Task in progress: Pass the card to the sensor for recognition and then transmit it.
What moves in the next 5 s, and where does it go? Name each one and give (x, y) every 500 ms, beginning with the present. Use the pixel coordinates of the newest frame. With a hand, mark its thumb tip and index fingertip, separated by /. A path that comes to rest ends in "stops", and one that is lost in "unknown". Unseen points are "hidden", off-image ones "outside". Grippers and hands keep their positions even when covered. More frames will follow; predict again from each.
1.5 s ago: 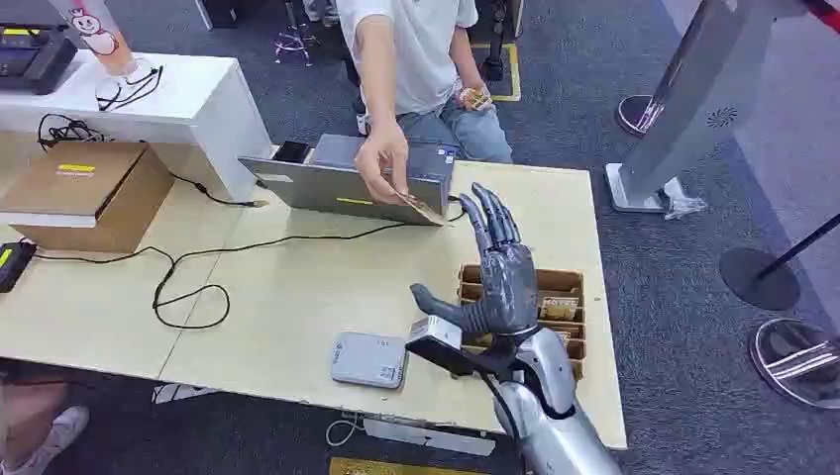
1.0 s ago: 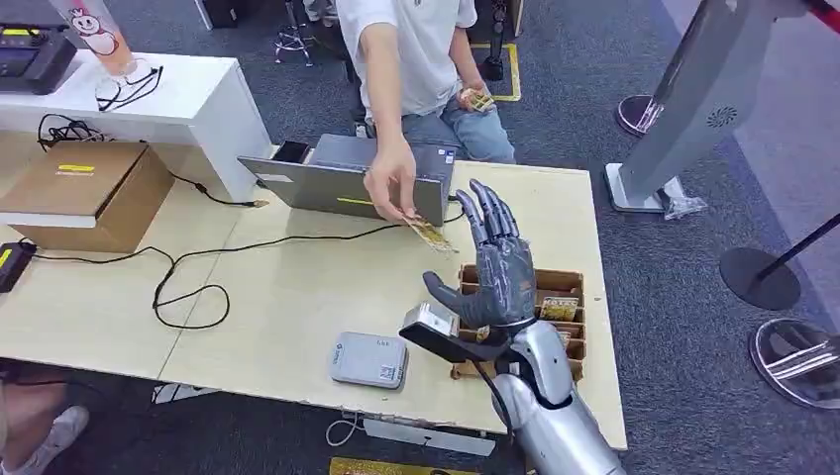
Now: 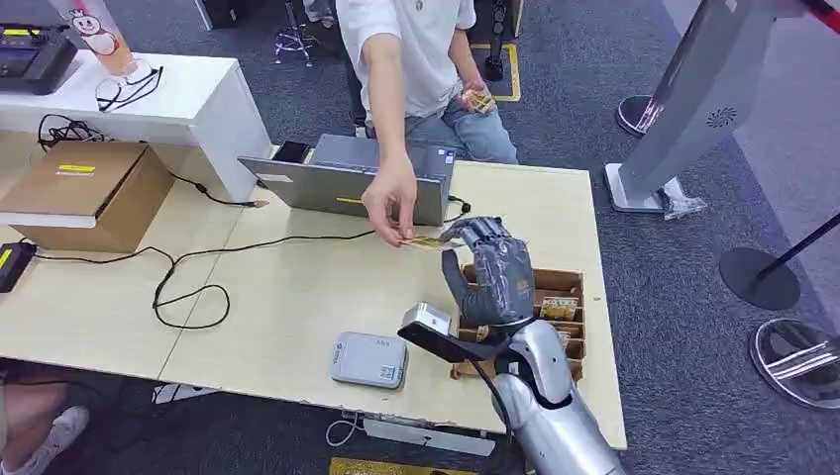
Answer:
yellow printed card: (430, 243) (423, 248) (415, 254) (402, 265) (369, 300) (337, 334) (319, 360) (318, 364) (331, 358) (338, 353) (344, 351)
robot hand: (448, 253)/(442, 237) (441, 255)/(436, 239) (435, 256)/(429, 240) (424, 262)/(418, 247) (393, 289)/(387, 274) (362, 315)/(357, 302) (342, 338)/(339, 323) (338, 346)/(336, 329) (350, 344)/(345, 328) (358, 341)/(352, 325) (362, 339)/(355, 325)
human hand on the left: (407, 235)/(399, 244) (435, 159)/(434, 167) (464, 83)/(468, 90) (483, 25)/(492, 32) (463, 37)/(470, 49) (444, 50)/(448, 65) (430, 80)/(431, 97) (408, 75)/(400, 95) (366, 86)/(357, 102) (366, 68)/(348, 86) (372, 86)/(361, 102)
human hand on the right: (488, 96)/(472, 109) (484, 93)/(467, 108) (480, 91)/(462, 106) (474, 89)/(456, 104) (459, 85)/(443, 101) (445, 82)/(430, 98) (431, 86)/(423, 103) (406, 95)/(394, 111) (366, 95)/(357, 109) (356, 96)/(347, 107) (373, 94)/(364, 108)

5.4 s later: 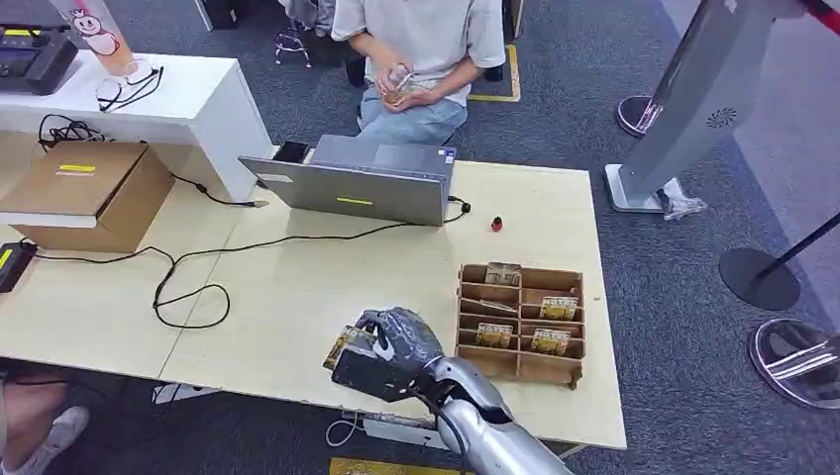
yellow printed card: (350, 349) (354, 351) (353, 352) (353, 352) (354, 353) (353, 356) (349, 358) (340, 361) (331, 363) (344, 339) (357, 336)
robot hand: (367, 342)/(358, 325) (365, 344)/(358, 328) (364, 344)/(358, 329) (365, 344)/(360, 330) (364, 346)/(360, 332) (362, 348)/(358, 333) (359, 348)/(356, 333) (354, 347)/(352, 331) (349, 345)/(348, 329) (362, 323)/(361, 307) (370, 331)/(363, 315)
human hand on the left: (402, 73)/(392, 96) (433, 82)/(429, 100) (448, 76)/(448, 94) (455, 65)/(457, 83) (464, 73)/(461, 93) (460, 72)/(457, 91) (444, 75)/(440, 96) (429, 79)/(425, 100) (414, 82)/(409, 103) (411, 91)/(403, 113) (417, 72)/(410, 92)
human hand on the right: (400, 94)/(391, 108) (432, 89)/(419, 105) (444, 87)/(431, 103) (448, 86)/(435, 102) (455, 84)/(442, 100) (448, 86)/(434, 101) (435, 90)/(421, 104) (424, 93)/(411, 107) (413, 96)/(401, 110) stops

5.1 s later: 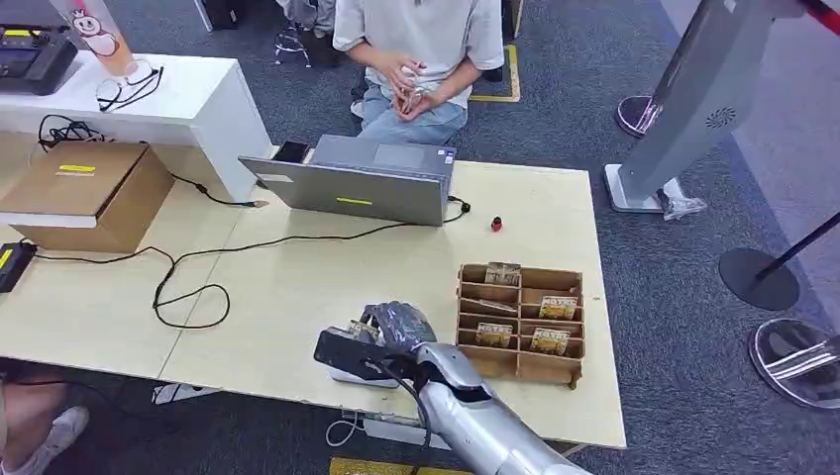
yellow printed card: (361, 336) (362, 340) (363, 343) (363, 346) (361, 352) (357, 354) (374, 354) (379, 355) (377, 352) (363, 341) (355, 331)
robot hand: (371, 333)/(364, 318) (372, 336)/(368, 320) (372, 336)/(368, 320) (371, 337)/(369, 322) (368, 341)/(366, 326) (365, 344)/(362, 328) (381, 347)/(377, 331) (386, 348)/(381, 332) (384, 344)/(379, 328) (371, 328)/(367, 314) (362, 316)/(358, 304)
human hand on the left: (419, 67)/(412, 87) (420, 82)/(411, 104) (428, 79)/(423, 99) (432, 85)/(429, 104) (432, 74)/(429, 93) (433, 86)/(429, 106) (432, 82)/(428, 101) (432, 67)/(427, 87) (431, 84)/(428, 105) stops
human hand on the right: (415, 100)/(403, 115) (423, 96)/(410, 114) (429, 95)/(417, 113) stops

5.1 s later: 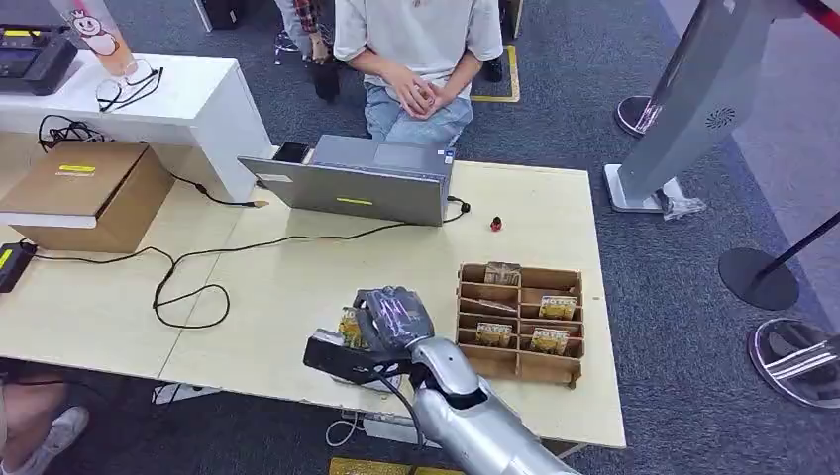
yellow printed card: (354, 329) (352, 287) (366, 263) (381, 240) (395, 216) (407, 195) (427, 174) (422, 131) (409, 109) (404, 108) (399, 108)
robot hand: (361, 315)/(357, 303) (364, 274)/(358, 262) (379, 250)/(377, 238) (395, 226)/(395, 213) (409, 203)/(411, 189) (421, 181)/(423, 168) (440, 158)/(444, 147) (440, 157)/(462, 107) (428, 162)/(465, 86) (417, 162)/(458, 86) (422, 180)/(464, 103)
human hand on the left: (430, 87)/(428, 106) (425, 73)/(425, 96) (402, 83)/(401, 108) (379, 93)/(377, 121) (367, 111)/(359, 139) (393, 155)/(369, 173) (404, 173)/(396, 185) (403, 137)/(402, 151) (396, 114)/(395, 128) (397, 105)/(392, 116) (396, 100)/(388, 109)
human hand on the right: (432, 96)/(420, 113) (432, 93)/(419, 112) (430, 94)/(417, 111) (429, 94)/(415, 110) (428, 95)/(414, 109) (430, 100)/(416, 113) (432, 105)/(419, 120) (435, 103)/(423, 118) (430, 99)/(418, 115) (417, 95)/(406, 113) (409, 94)/(398, 112)

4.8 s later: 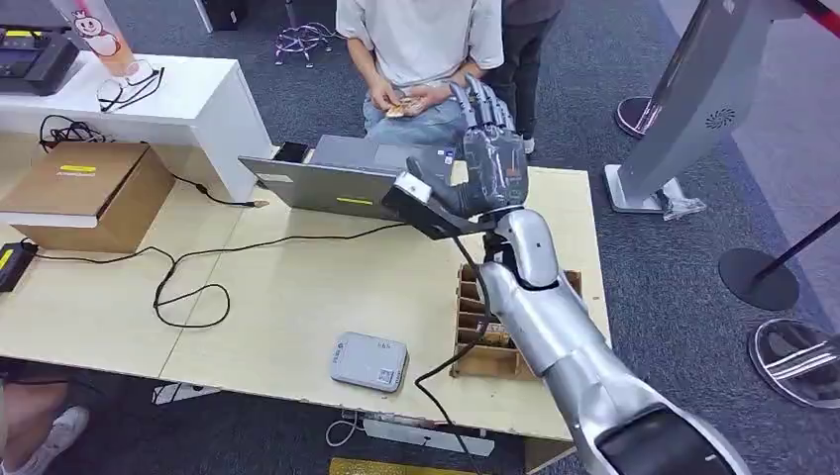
yellow printed card: (400, 108) (398, 108) (396, 109) (394, 110) (411, 103) (423, 97) stops
robot hand: (411, 161)/(454, 85) (438, 209)/(479, 129) (464, 257)/(504, 172) (491, 304)/(529, 215) (488, 313)/(540, 227) (493, 319)/(546, 238) (499, 322)/(536, 243) (492, 329)/(515, 248) (488, 334)/(498, 252) (486, 337)/(488, 256) (484, 339)/(479, 264)
human hand on the left: (398, 100)/(390, 109) (394, 100)/(386, 109) (390, 100)/(382, 109) (386, 100)/(378, 109) (410, 93)/(404, 108) (428, 88)/(424, 106) (432, 84)/(428, 103) (431, 82)/(426, 101) (430, 77)/(425, 97) (429, 69)/(424, 89) (431, 76)/(427, 94)
human hand on the right: (409, 93)/(399, 112) (408, 96)/(397, 113) (406, 98)/(395, 115) (404, 101)/(392, 117) (419, 93)/(410, 114) (429, 88)/(422, 111) (433, 89)/(424, 111) (435, 92)/(424, 113) stops

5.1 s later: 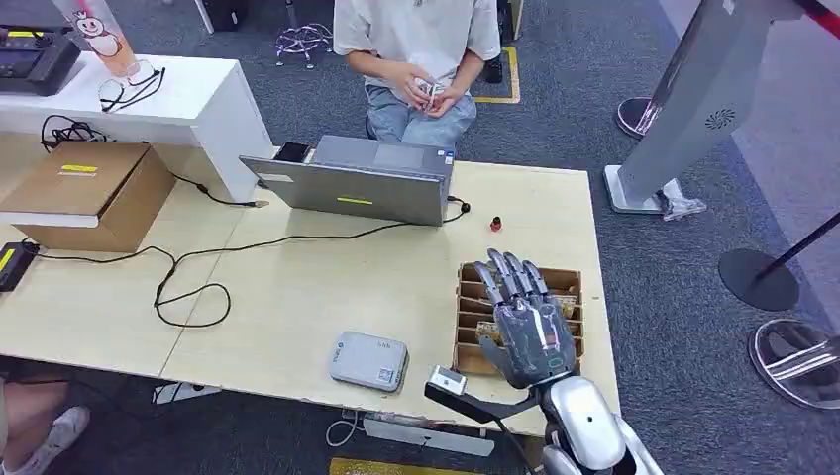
robot hand: (483, 340)/(478, 266) (484, 328)/(483, 300) (494, 328)/(488, 302) (498, 325)/(495, 294) (502, 321)/(501, 286) (504, 320)/(504, 282) (503, 321)/(504, 285) (502, 319)/(501, 294) (500, 317)/(499, 294) stops

